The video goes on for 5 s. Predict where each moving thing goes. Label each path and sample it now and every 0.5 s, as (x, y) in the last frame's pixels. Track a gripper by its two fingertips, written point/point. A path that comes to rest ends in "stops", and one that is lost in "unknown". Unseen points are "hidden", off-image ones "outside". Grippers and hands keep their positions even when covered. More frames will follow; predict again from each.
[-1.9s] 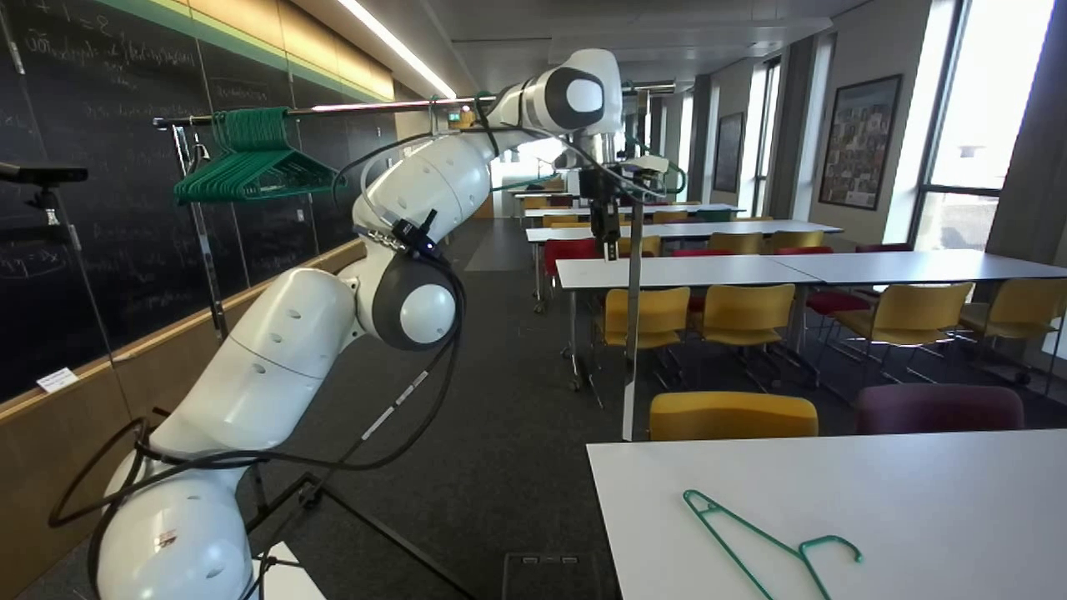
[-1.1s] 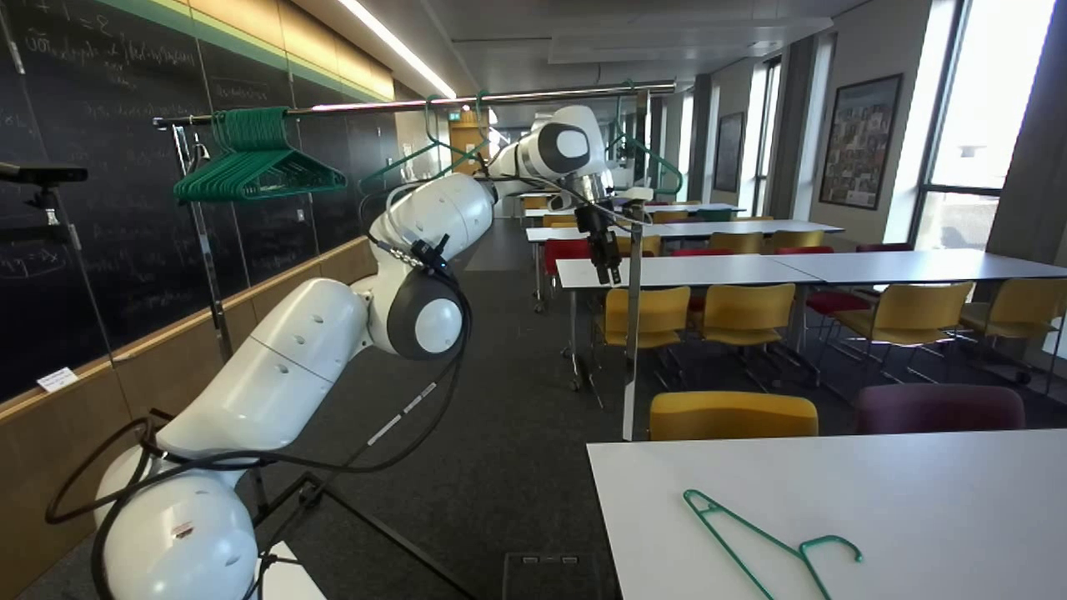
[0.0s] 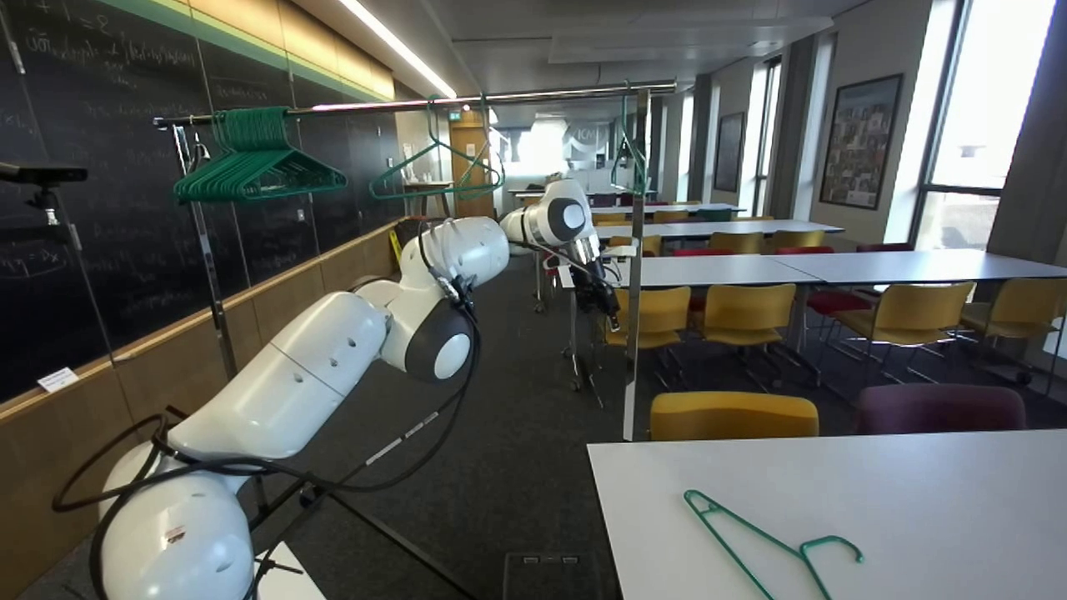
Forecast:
gripper: (596, 326)/(615, 330) (580, 347)/(602, 352) (576, 361)/(601, 370) (572, 378)/(599, 388) (549, 381)/(579, 391) (511, 354)/(543, 361) (510, 306)/(544, 307) (506, 304)/(541, 306) (500, 268)/(535, 260) (495, 225)/(532, 215) (484, 205)/(525, 201)

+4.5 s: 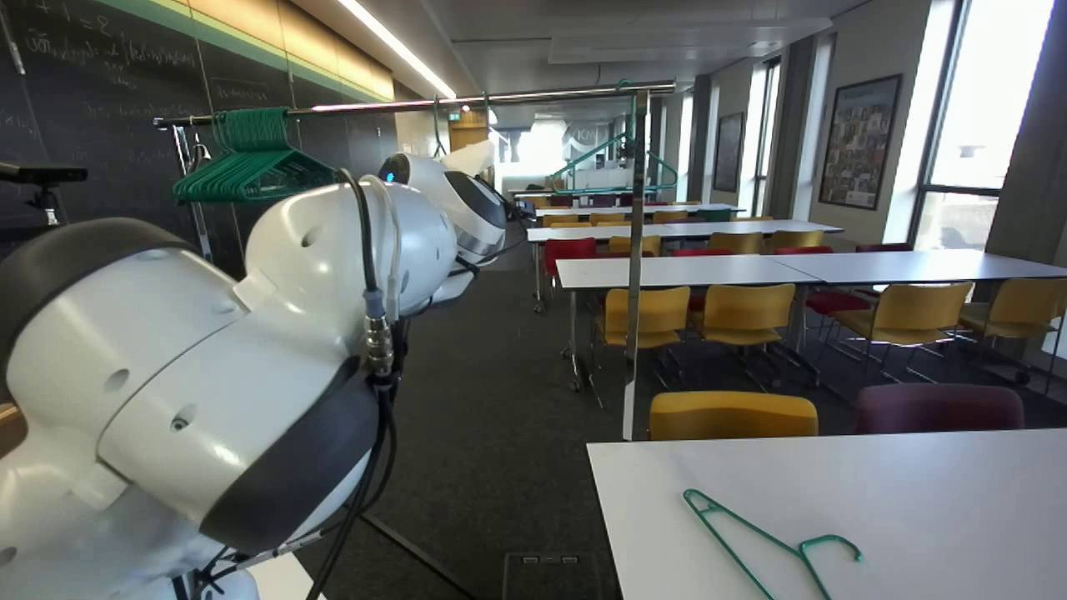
gripper: (495, 227)/(532, 217) (485, 205)/(525, 201) (483, 205)/(524, 205) (476, 208)/(515, 203) (483, 201)/(522, 194) (483, 191)/(522, 184) (494, 188)/(514, 185) (502, 187)/(506, 187) (498, 186)/(502, 186) (488, 146)/(492, 145) (511, 167)/(515, 166)

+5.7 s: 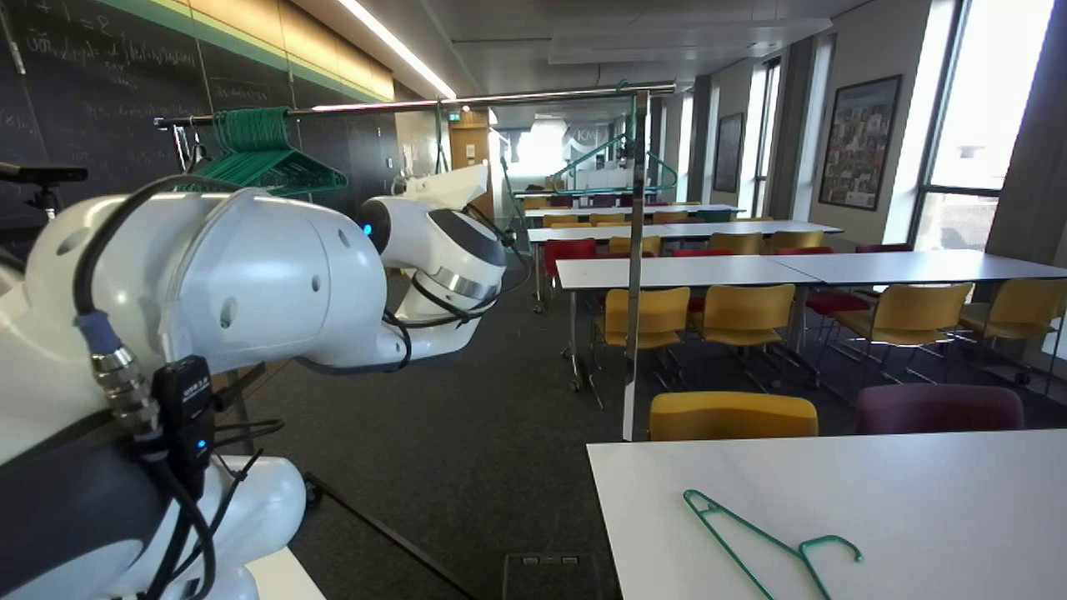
green plastic hanger: (505, 222) (518, 306) (571, 331) (616, 334) (658, 375) (708, 427) (724, 447) (727, 428) (758, 420) (778, 412) (767, 437)
gripper: (503, 245)/(506, 244) (505, 316)/(508, 315) (533, 308)/(536, 305) (556, 298)/(558, 294) (590, 341)/(592, 337) (627, 390)/(628, 386) (632, 394)/(634, 390) (634, 382)/(635, 379) (647, 380)/(648, 376) (662, 386)/(662, 382) (663, 418)/(663, 415)

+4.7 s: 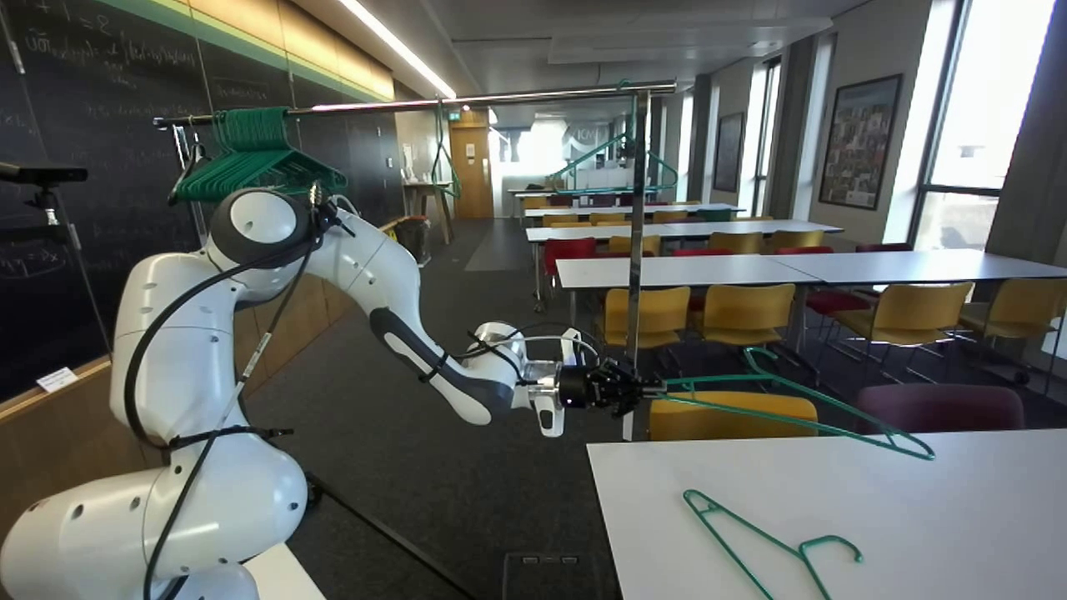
green plastic hanger: (784, 405) (755, 462) (754, 471) (762, 488) (763, 504) (760, 525) (753, 536) (745, 539) (732, 547) (724, 558) (722, 562)
gripper: (666, 390)/(666, 387) (655, 432)/(656, 430) (653, 435)/(654, 433) (659, 453)/(660, 450) (659, 461)/(660, 458) (660, 482)/(661, 478) (655, 488)/(656, 484) (650, 494)/(652, 488) (639, 518)/(652, 487) (614, 532)/(643, 498) (577, 556)/(615, 535)

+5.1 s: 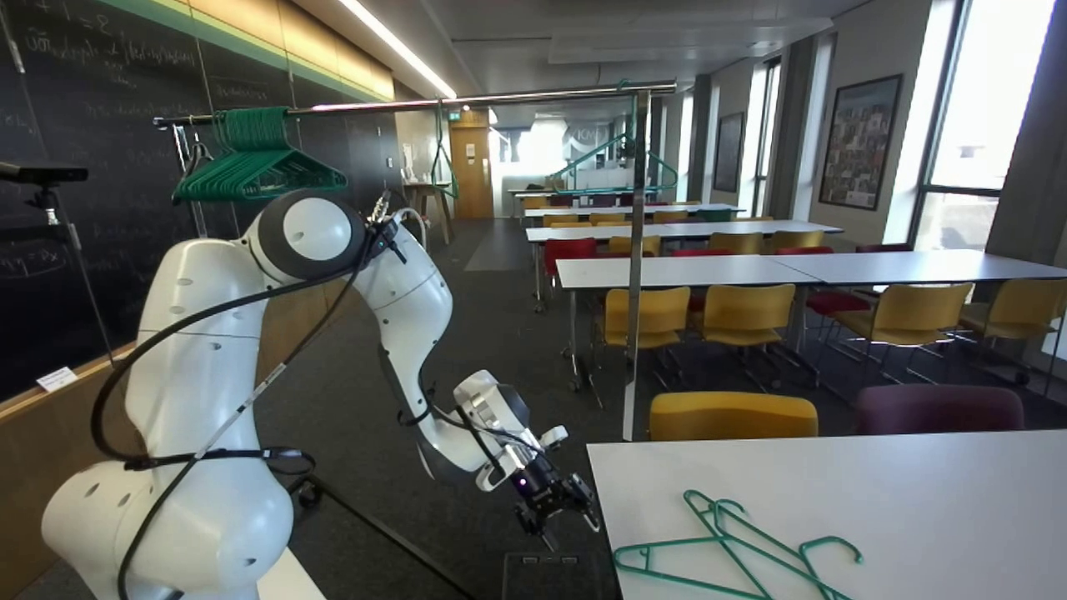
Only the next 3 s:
gripper: (557, 546)/(594, 528) (493, 498)/(530, 491) (459, 450)/(492, 457) (494, 377)/(524, 395) (518, 338)/(547, 356) stops

